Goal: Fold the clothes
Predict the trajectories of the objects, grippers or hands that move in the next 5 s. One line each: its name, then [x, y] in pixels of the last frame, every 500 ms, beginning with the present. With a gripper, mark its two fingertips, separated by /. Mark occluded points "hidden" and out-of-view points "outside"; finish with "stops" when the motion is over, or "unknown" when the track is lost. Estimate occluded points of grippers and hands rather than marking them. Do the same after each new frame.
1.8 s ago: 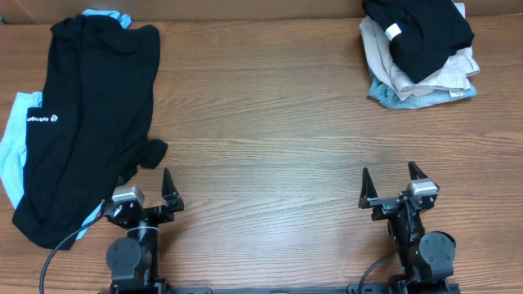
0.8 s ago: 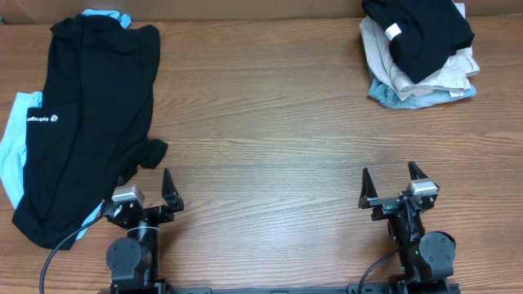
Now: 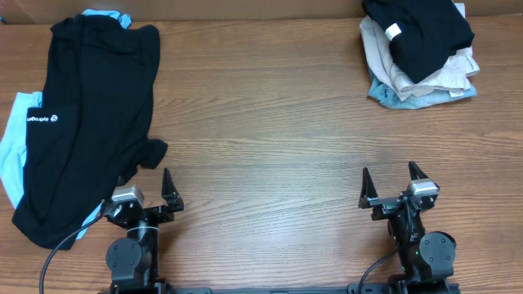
robot's left gripper: [123, 178]/[166, 170] [115, 166]/[160, 161] [145, 158]/[188, 173] [144, 153]/[190, 162] [211, 130]/[231, 162] [159, 140]/[195, 136] [127, 153]/[169, 143] [121, 132]/[164, 123] [150, 141]/[167, 139] [150, 157]/[174, 155] [166, 156]/[166, 156]
robot's right gripper: [366, 169]/[409, 163] [361, 173]/[408, 153] [347, 195]/[388, 160] [325, 152]/[351, 112] [311, 160]/[308, 122] [309, 127]/[336, 119] [327, 137]/[364, 137] [326, 114]/[364, 115] [324, 118]/[355, 120] [318, 123]/[348, 126] [318, 123]/[348, 126]

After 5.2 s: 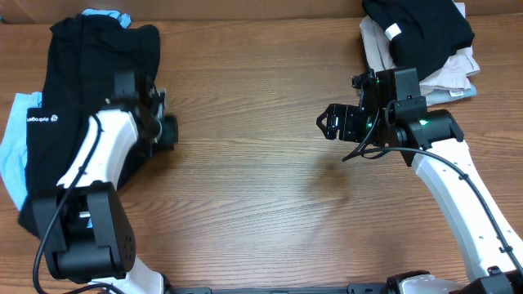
black t-shirt: [91, 123] [137, 111] [167, 109] [188, 100] [210, 92] [250, 80] [264, 73] [247, 73] [250, 79] [252, 95] [240, 114]
light blue t-shirt: [71, 129] [123, 122] [148, 122] stops
robot's left gripper: [171, 139]/[172, 139] [191, 55]/[191, 55] [193, 29]/[193, 29] outside outside outside outside outside outside outside outside
robot's right gripper: [318, 123]/[349, 126] [315, 130]/[346, 133] [311, 128]/[341, 128] [278, 135]/[306, 129] [273, 133]/[300, 125] [278, 128]/[305, 120] [298, 134]/[332, 127] [277, 133]/[306, 124] [272, 125]/[290, 118] [299, 129]/[299, 129] [361, 150]/[361, 150]

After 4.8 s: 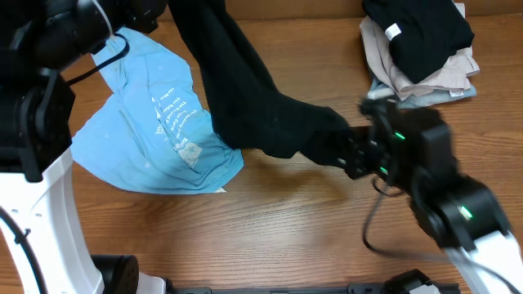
black t-shirt: [253, 100] [221, 135] [233, 136] [247, 137] [266, 137] stops
light blue t-shirt: [150, 122] [150, 122] [149, 121] [147, 120] [145, 118] [145, 118] [145, 118] [145, 118] [123, 114] [84, 125] [75, 134]
robot's left gripper: outside [43, 41]/[44, 41] [38, 11]/[38, 11] outside [202, 5]/[242, 5] [124, 68]/[166, 57] [143, 113]/[174, 102] [145, 123]/[178, 113] [86, 135]/[120, 118] [31, 172]/[63, 147] [22, 165]/[53, 138]
robot's right gripper: [341, 134]/[341, 134] [365, 162]/[365, 162] [366, 166]/[366, 166] [376, 156]/[376, 156] [384, 129]/[394, 135] [376, 123]/[410, 144] [374, 124]/[408, 144] [374, 127]/[408, 147] [374, 127]/[408, 147] [373, 131]/[408, 150] [372, 128]/[407, 146]

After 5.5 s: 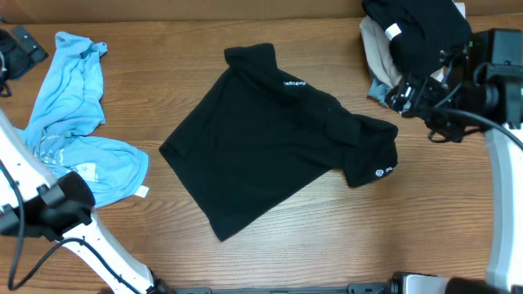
robot's left gripper: [5, 85]/[44, 53] [64, 70]/[117, 50] [163, 172]/[208, 167] [214, 221]/[245, 227] [228, 230]/[232, 231] [217, 224]/[237, 227] [223, 239]/[242, 246] [216, 233]/[245, 244] [224, 218]/[249, 229] [224, 222]/[237, 230] [228, 207]/[236, 213]
robot's right gripper: [387, 101]/[426, 121] [415, 139]/[458, 169] [413, 134]/[454, 165] [402, 133]/[442, 161] [402, 130]/[441, 158] stops

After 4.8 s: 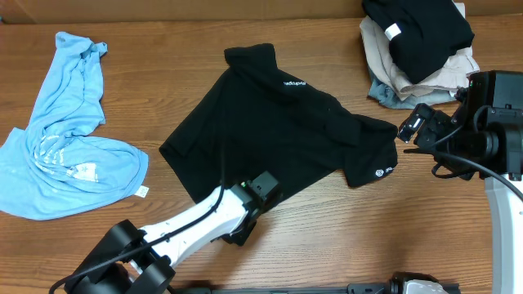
black t-shirt: [267, 137] [267, 137] [267, 137] [267, 137] [267, 137] [267, 137] [267, 137] [267, 137] [270, 135] [273, 128] [274, 127]
robot's left gripper: [218, 227]/[223, 230] [231, 197]/[233, 197] [220, 227]/[245, 238] [219, 243]/[236, 251] [217, 226]/[234, 235] [222, 218]/[238, 226] [222, 220]/[239, 229] [234, 225]/[235, 225] [215, 206]/[215, 206] [211, 165]/[211, 165] [211, 162]/[211, 162]
robot's right gripper: [401, 128]/[442, 154] [400, 129]/[440, 154] [399, 129]/[440, 154] [400, 126]/[440, 151] [400, 125]/[440, 150] [400, 123]/[440, 149] [399, 122]/[439, 147] [396, 123]/[435, 147] [394, 126]/[433, 151] [374, 154]/[407, 176] [367, 172]/[387, 189]

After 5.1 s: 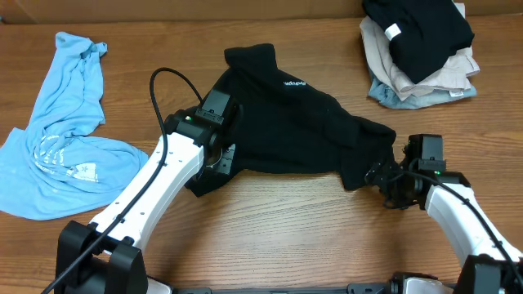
black t-shirt: [274, 127] [271, 125] [266, 114] [284, 96] [296, 143] [278, 130] [281, 36] [274, 38] [266, 71] [273, 98] [284, 143]
robot's left gripper: [210, 162]/[211, 162] [210, 161]/[210, 162] [159, 112]/[160, 112] [100, 61]/[100, 60] [39, 88]/[40, 87] [89, 48]/[90, 48] outside [129, 47]/[129, 47] [155, 85]/[156, 85] [153, 141]/[153, 140] [167, 208]/[167, 208]
robot's right gripper: [366, 173]/[386, 190] [369, 178]/[369, 178] [387, 139]/[387, 139] [473, 59]/[473, 59] outside [493, 55]/[494, 55] outside outside [391, 72]/[391, 72] [403, 116]/[403, 116] [402, 195]/[403, 195]

